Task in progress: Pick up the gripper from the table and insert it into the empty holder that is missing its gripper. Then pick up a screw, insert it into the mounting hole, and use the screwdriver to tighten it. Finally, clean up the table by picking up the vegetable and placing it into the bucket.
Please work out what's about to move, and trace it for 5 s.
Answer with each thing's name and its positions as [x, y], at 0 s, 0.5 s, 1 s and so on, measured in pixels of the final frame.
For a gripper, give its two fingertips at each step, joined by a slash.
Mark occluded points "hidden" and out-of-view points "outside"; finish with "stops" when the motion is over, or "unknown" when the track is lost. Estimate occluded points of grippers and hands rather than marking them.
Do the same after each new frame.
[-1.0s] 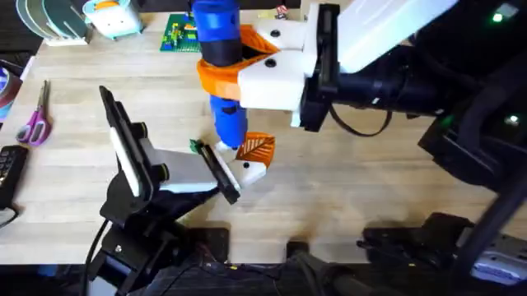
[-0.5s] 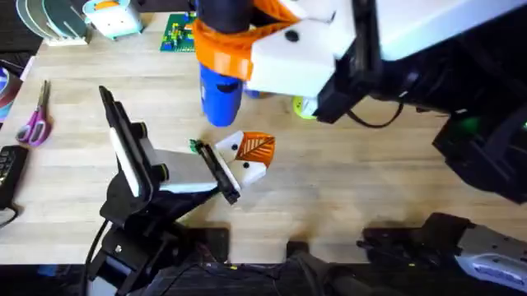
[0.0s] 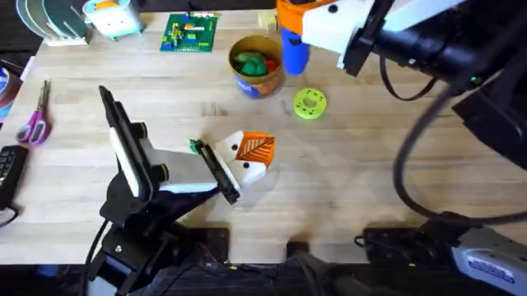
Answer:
blue electric screwdriver: [296, 15] hidden hidden hidden [368, 76] stops
green toy vegetable: [205, 156] [205, 156] [205, 156] [205, 156] [205, 156] [205, 156] [205, 156] [205, 156] [205, 156] [205, 156] [207, 107]
left gripper: [273, 136]/[275, 139] [273, 136]/[275, 139] [273, 136]/[275, 139] [270, 132]/[279, 144] [261, 121]/[288, 155] [230, 124]/[266, 139] [179, 130]/[229, 132] [175, 141]/[228, 124] [176, 163]/[218, 137] [183, 169]/[223, 144] [191, 116]/[219, 98]
right gripper: [278, 3]/[288, 0] [341, 54]/[346, 37] [352, 86]/[357, 55] [345, 90]/[352, 47] [340, 81]/[341, 40] [329, 75]/[325, 41] [326, 74]/[322, 40] [326, 76]/[322, 44] [324, 80]/[321, 54] stops

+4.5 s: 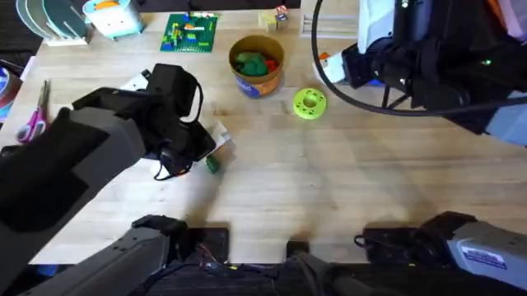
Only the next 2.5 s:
green toy vegetable: [205, 156] [207, 107] [208, 58] [244, 26] [262, 54] [263, 57]
left gripper: [183, 169]/[223, 144] [191, 116]/[219, 98] [199, 62]/[214, 53] [236, 28]/[249, 21] [254, 53]/[269, 43] [240, 63]/[286, 29]
right gripper: [324, 80]/[321, 54] [324, 80]/[321, 54] [324, 80]/[321, 54] [324, 81]/[320, 55] [315, 84]/[312, 58] [315, 84]/[312, 58]

